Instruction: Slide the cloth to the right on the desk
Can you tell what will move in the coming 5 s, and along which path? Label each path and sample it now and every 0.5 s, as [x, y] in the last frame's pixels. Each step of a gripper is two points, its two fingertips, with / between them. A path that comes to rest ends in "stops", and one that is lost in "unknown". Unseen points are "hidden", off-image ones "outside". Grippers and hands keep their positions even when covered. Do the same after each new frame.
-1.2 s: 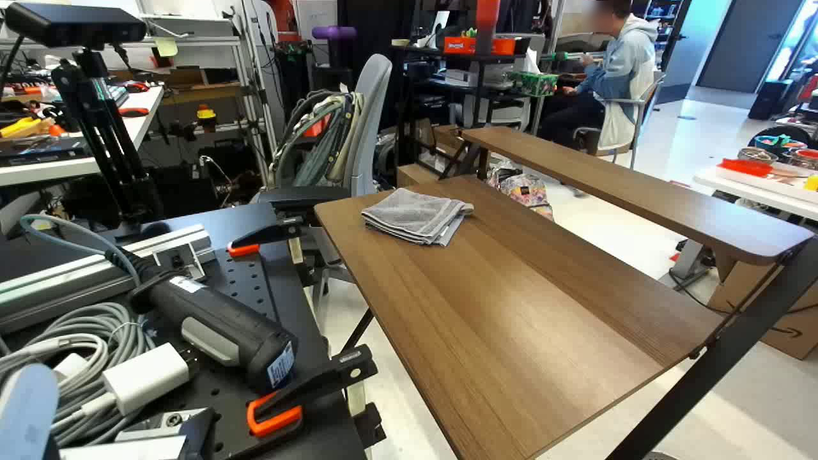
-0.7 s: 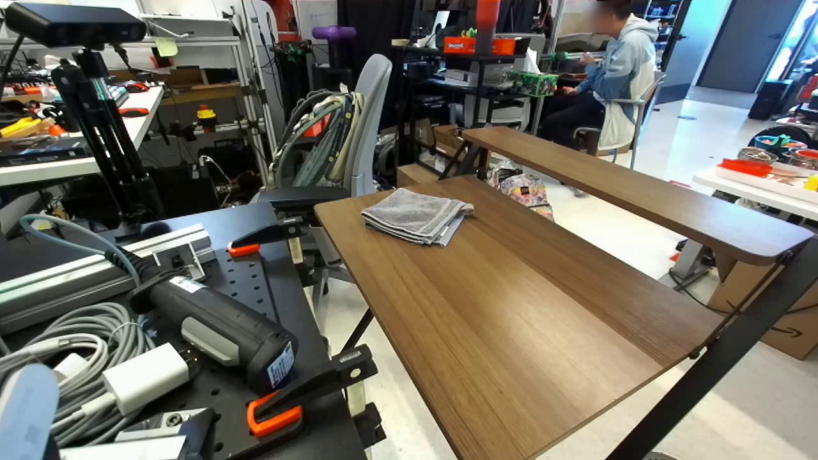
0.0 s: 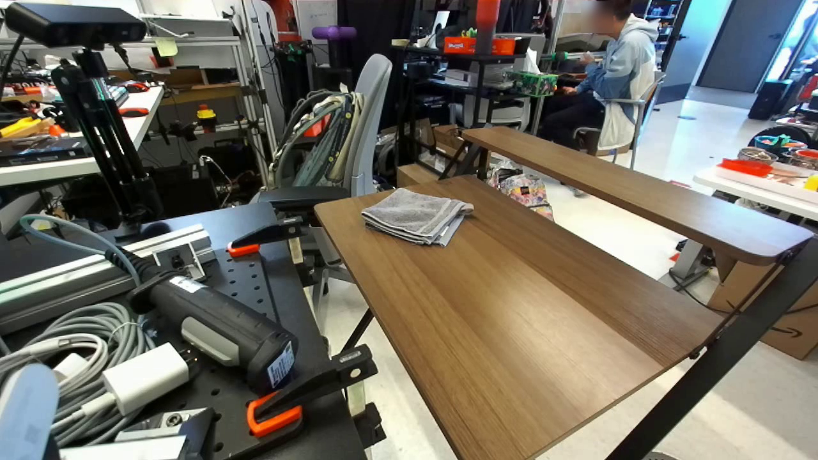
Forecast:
folded gray cloth: [417, 215] [417, 215] [417, 215] [417, 215] [417, 215] [417, 215] [417, 215] [417, 215] [425, 221] [442, 232] [479, 260]
gripper: outside outside [291, 52]/[282, 34] [350, 101]/[337, 83] [387, 145]/[376, 125] [399, 176]/[388, 157] [412, 193]/[403, 175] [420, 208]/[412, 189] [425, 222]/[417, 203] [443, 233]/[435, 214] [480, 265]/[476, 241]

